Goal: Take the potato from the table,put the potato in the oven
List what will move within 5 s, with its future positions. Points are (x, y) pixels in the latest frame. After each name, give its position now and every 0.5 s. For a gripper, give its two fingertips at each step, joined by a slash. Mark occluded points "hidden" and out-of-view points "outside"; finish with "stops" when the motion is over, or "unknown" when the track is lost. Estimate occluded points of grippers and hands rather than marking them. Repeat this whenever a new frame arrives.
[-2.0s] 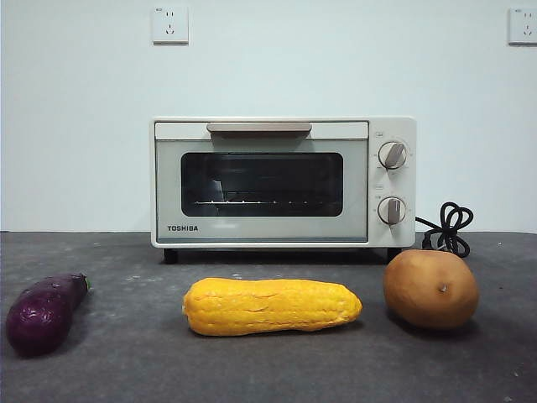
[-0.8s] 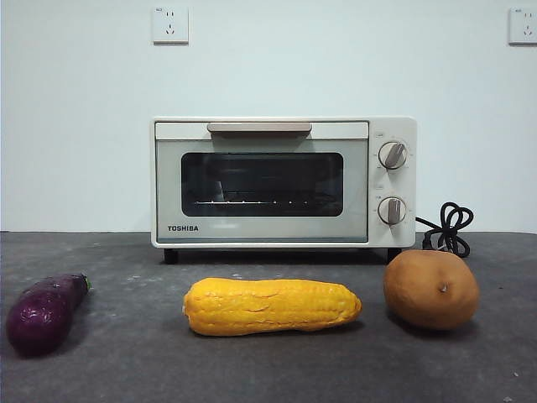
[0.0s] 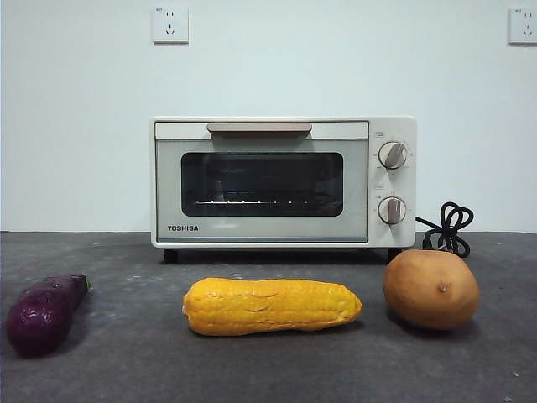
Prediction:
oven door with glass window: (262, 181) (262, 181) (262, 181) (262, 181) (262, 181) (262, 181) (262, 182) (261, 200) (260, 238) (259, 250) (259, 250)
left gripper: outside outside outside outside (176, 21)/(178, 18) (230, 105)/(232, 102) (246, 125)/(249, 121) (247, 134)/(249, 130) (238, 152)/(241, 149) outside outside
right gripper: outside outside outside outside outside outside outside outside outside (435, 142)/(522, 181) (404, 247)/(493, 261)

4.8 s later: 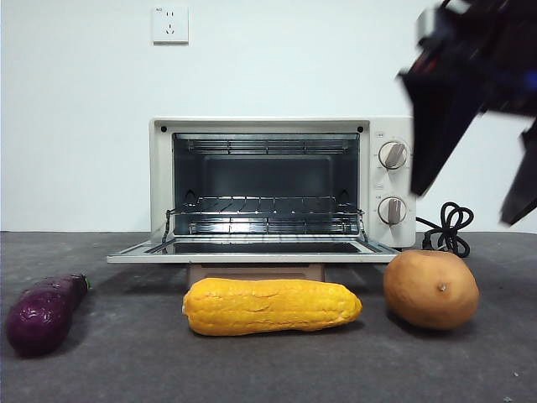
brown potato: (431, 289) (438, 287) (404, 165) (312, 162) (307, 175) (317, 182) stops
left gripper: outside outside outside outside outside outside outside outside (120, 84)/(122, 80) (118, 192)/(120, 188) (128, 275)/(131, 270)
right gripper: (415, 196)/(504, 224) (390, 304)/(479, 301) (359, 175)/(442, 170) (279, 159)/(335, 179) (283, 171)/(328, 190) (289, 172)/(342, 197) (294, 151)/(355, 179) (331, 95)/(405, 120) (432, 0)/(498, 22) outside outside

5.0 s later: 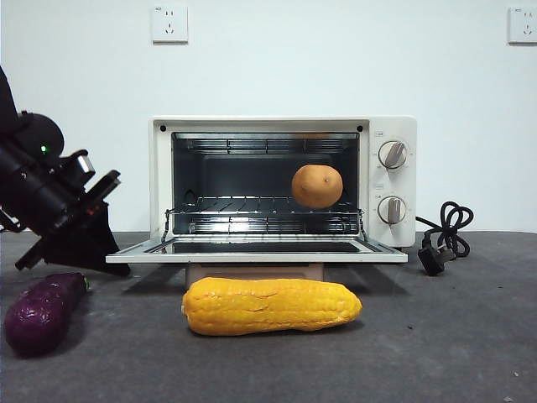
oven door with glass window: (259, 250) (262, 226) (263, 195) (263, 181) stops
left gripper: (128, 275)/(130, 270) (149, 257)/(151, 252) (162, 203)/(164, 198) (159, 123)/(160, 119) (84, 19)/(87, 15) outside outside outside outside outside outside

